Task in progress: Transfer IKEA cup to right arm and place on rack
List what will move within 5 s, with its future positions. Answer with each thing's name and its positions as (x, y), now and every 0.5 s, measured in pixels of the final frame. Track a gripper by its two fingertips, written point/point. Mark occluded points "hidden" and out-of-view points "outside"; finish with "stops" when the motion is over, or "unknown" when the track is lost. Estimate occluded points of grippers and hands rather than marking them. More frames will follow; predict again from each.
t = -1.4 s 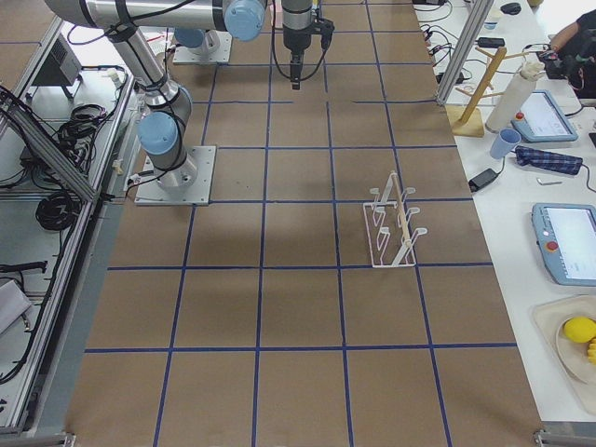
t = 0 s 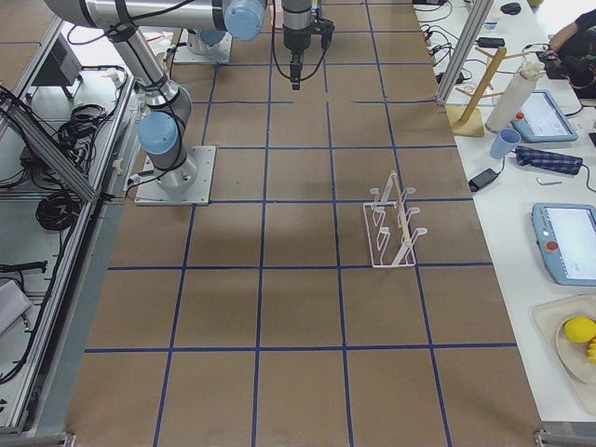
robot's right gripper: (299, 71)/(296, 90) (299, 71)/(296, 90) (299, 71)/(296, 90) (298, 68)/(295, 87) (298, 66)/(295, 85) (301, 32)/(299, 59) outside/(303, 27) outside/(304, 17) outside/(305, 9) outside/(308, 8) outside/(311, 6)

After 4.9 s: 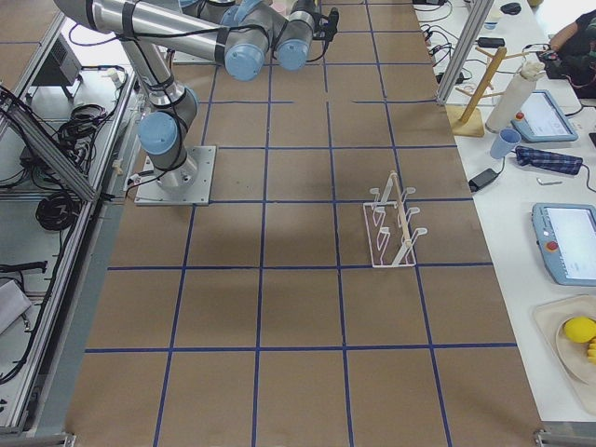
robot's right gripper: outside/(311, 6) outside/(312, 6) outside/(312, 6) outside/(312, 6) outside/(312, 5) outside/(309, 0) outside outside outside outside outside

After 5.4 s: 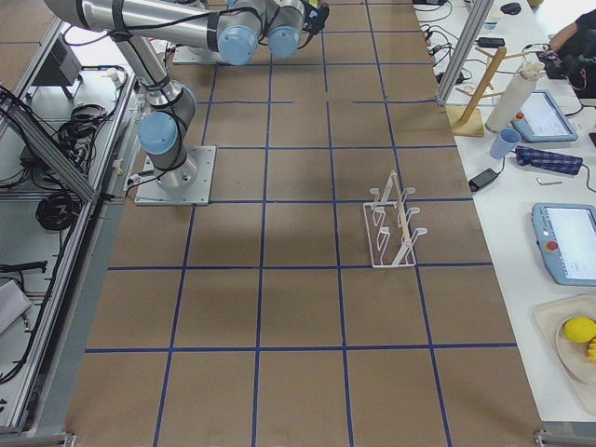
pale grey IKEA cup: hidden hidden hidden hidden hidden (307, 106) (331, 132) (356, 158) (367, 172) (372, 179) (375, 182)
robot's left gripper: outside outside outside outside outside (303, 12)/outside (313, 12)/(312, 11) outside/(325, 2) outside stops
robot's right gripper: outside outside outside (323, 3)/(313, 23) (312, 41)/(307, 64) (310, 84)/(313, 103) (337, 122)/(345, 138) (359, 144)/(369, 160) (369, 156)/(379, 172) (373, 160)/(382, 175) (375, 165)/(384, 180)

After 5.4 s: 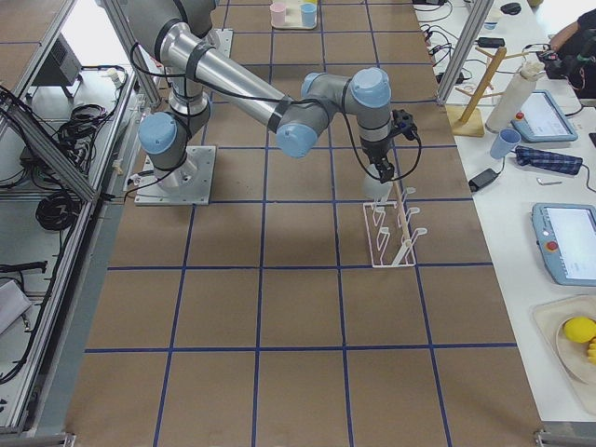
pale grey IKEA cup: (377, 184) (374, 189) (371, 194) (369, 198) stops
robot's right gripper: (375, 170)/(384, 185) (373, 176)/(382, 192) (372, 180)/(380, 196) (371, 183)/(379, 199) (370, 184)/(378, 200) (367, 178)/(377, 202) (344, 151)/(349, 176) (316, 100)/(315, 124) (308, 69)/(307, 90) (290, 63)/(289, 83) (291, 64)/(288, 84)

